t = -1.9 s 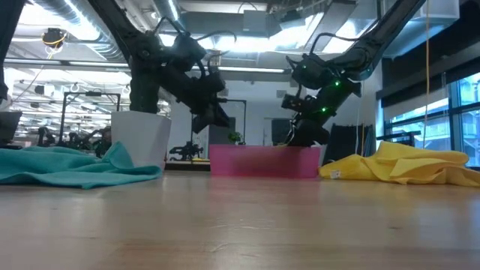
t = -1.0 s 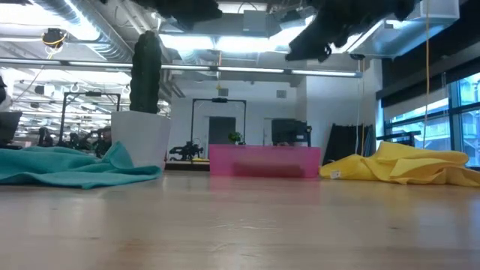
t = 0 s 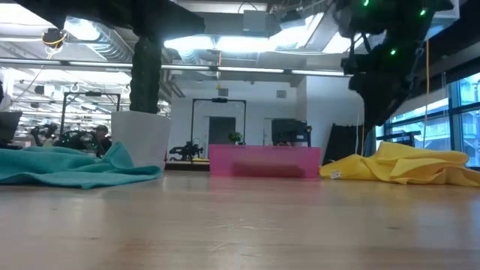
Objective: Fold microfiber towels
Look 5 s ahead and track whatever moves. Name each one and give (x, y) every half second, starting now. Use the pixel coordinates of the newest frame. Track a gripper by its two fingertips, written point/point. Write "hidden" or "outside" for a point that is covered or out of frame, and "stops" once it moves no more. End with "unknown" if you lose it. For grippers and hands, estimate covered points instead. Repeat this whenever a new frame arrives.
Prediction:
yellow microfiber towel: (403, 167) (403, 167) (403, 168) (401, 163) (386, 145) (373, 134) (366, 130) (359, 126) (348, 123) (340, 124) (341, 124)
robot's left gripper: (204, 28)/(203, 23) (202, 28)/(201, 23) (202, 28)/(201, 23) (202, 30)/(201, 25) (212, 40)/(210, 35) (241, 41)/(238, 32) (279, 18)/(283, 13) outside outside outside outside
robot's right gripper: (367, 130)/(377, 126) (371, 152)/(381, 144) (384, 168)/(390, 161) (373, 152)/(374, 151) (343, 79)/(343, 79) outside outside outside outside outside outside

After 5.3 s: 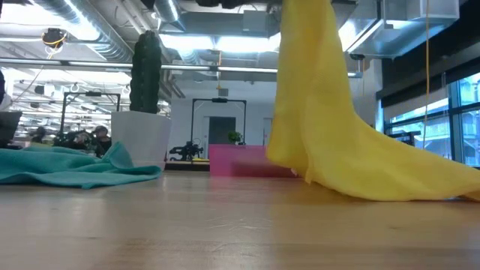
yellow microfiber towel: (341, 124) (338, 125) (333, 132) (332, 131) (332, 130) (331, 128) (323, 126) (303, 125) (273, 121) (239, 117) (228, 118)
robot's left gripper: outside outside (292, 2)/(292, 2) (289, 9)/(289, 9) (285, 18)/(285, 18) (284, 14)/(284, 14) outside outside outside outside (242, 0)/(242, 0)
robot's right gripper: outside outside outside/(308, 7) (344, 48)/(328, 57) (313, 177)/(306, 152) (291, 160)/(295, 135) (297, 148)/(299, 120) (298, 128)/(302, 99) (315, 132)/(322, 108) (284, 91)/(304, 79) (226, 126)/(239, 115)

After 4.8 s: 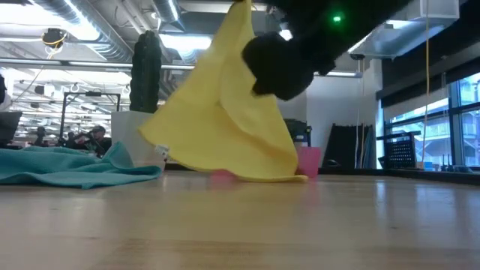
yellow microfiber towel: (228, 116) (228, 119) (228, 120) (232, 116) (242, 108) (252, 99) (276, 92) (278, 116) (277, 140) (285, 137) (284, 141)
robot's left gripper: outside (240, 3)/(240, 3) (240, 3)/(240, 3) (240, 3)/(240, 3) (238, 13)/(238, 13) outside outside outside (209, 51)/(209, 51) (219, 63)/(219, 63) (216, 64)/(216, 64)
robot's right gripper: (254, 96)/(273, 84) (225, 79)/(243, 76) (213, 79)/(234, 77) (221, 102)/(234, 101) (251, 92)/(252, 92) (305, 12)/(305, 12) outside outside (358, 55)/(358, 55) (354, 71)/(354, 71) (349, 75)/(349, 75)

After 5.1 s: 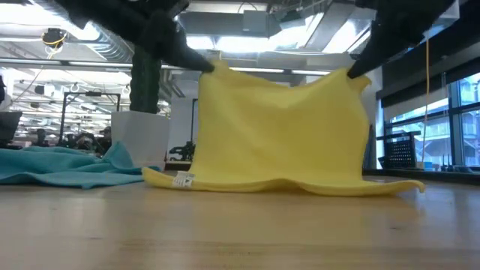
yellow microfiber towel: (283, 143) (283, 146) (283, 143) (280, 144) (275, 148) (276, 152) (280, 153) (277, 146) (275, 146) (275, 152) (277, 158)
robot's left gripper: (212, 71)/(212, 71) (186, 95)/(186, 95) (205, 71)/(205, 71) (209, 85)/(209, 85) (208, 90)/(208, 90) (198, 102)/(198, 102) (184, 104)/(184, 104) (213, 69)/(213, 69) (208, 90)/(208, 90) (204, 100)/(204, 100) (198, 107)/(198, 107)
robot's right gripper: (350, 77)/(350, 77) (377, 90)/(377, 90) (357, 81)/(357, 81) (347, 93)/(347, 93) (336, 96)/(336, 96) (350, 108)/(350, 108) (369, 111)/(369, 111) (351, 101)/(351, 101) (342, 98)/(342, 98) (337, 96)/(337, 96) (341, 105)/(341, 105)

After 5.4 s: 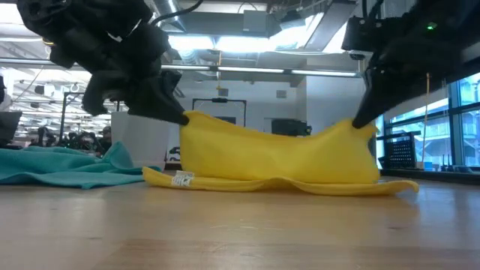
yellow microfiber towel: (279, 164) (281, 162) (284, 163) (285, 169) (284, 174) (284, 179) (283, 180) stops
robot's left gripper: (187, 123)/(187, 123) (175, 129)/(175, 129) (166, 131)/(166, 131) (162, 134)/(154, 135) (158, 140)/(146, 141) (185, 113)/(176, 112) (208, 144)/(206, 144) (204, 175)/(205, 175) (225, 125)/(222, 123) (279, 149)/(279, 149) (288, 186)/(288, 189)
robot's right gripper: (356, 127)/(356, 127) (374, 130)/(374, 130) (389, 134)/(389, 134) (400, 151)/(387, 152) (415, 152)/(395, 154) (356, 125)/(346, 125) (326, 161)/(325, 161) (333, 174)/(334, 174) stops

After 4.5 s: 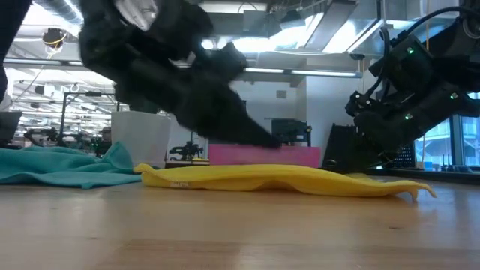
yellow microfiber towel: (283, 180) (285, 183) (280, 183) (278, 183) stops
robot's left gripper: (279, 149)/(279, 149) (288, 186)/(288, 189) (228, 158)/(226, 162) (197, 177)/(196, 183) (196, 175)/(194, 182) (205, 166)/(202, 174) (227, 133)/(219, 139) (229, 153)/(215, 160) (244, 145)/(218, 159) (226, 171)/(190, 199) (244, 174)/(216, 208)
robot's right gripper: (331, 173)/(333, 173) (332, 174)/(334, 174) (342, 185)/(343, 185) (350, 190)/(351, 191) (375, 195)/(374, 198) (409, 169)/(404, 174) (378, 134)/(372, 135) (401, 163)/(369, 151) (393, 159)/(362, 147) (390, 158)/(361, 146) (387, 157)/(359, 144)

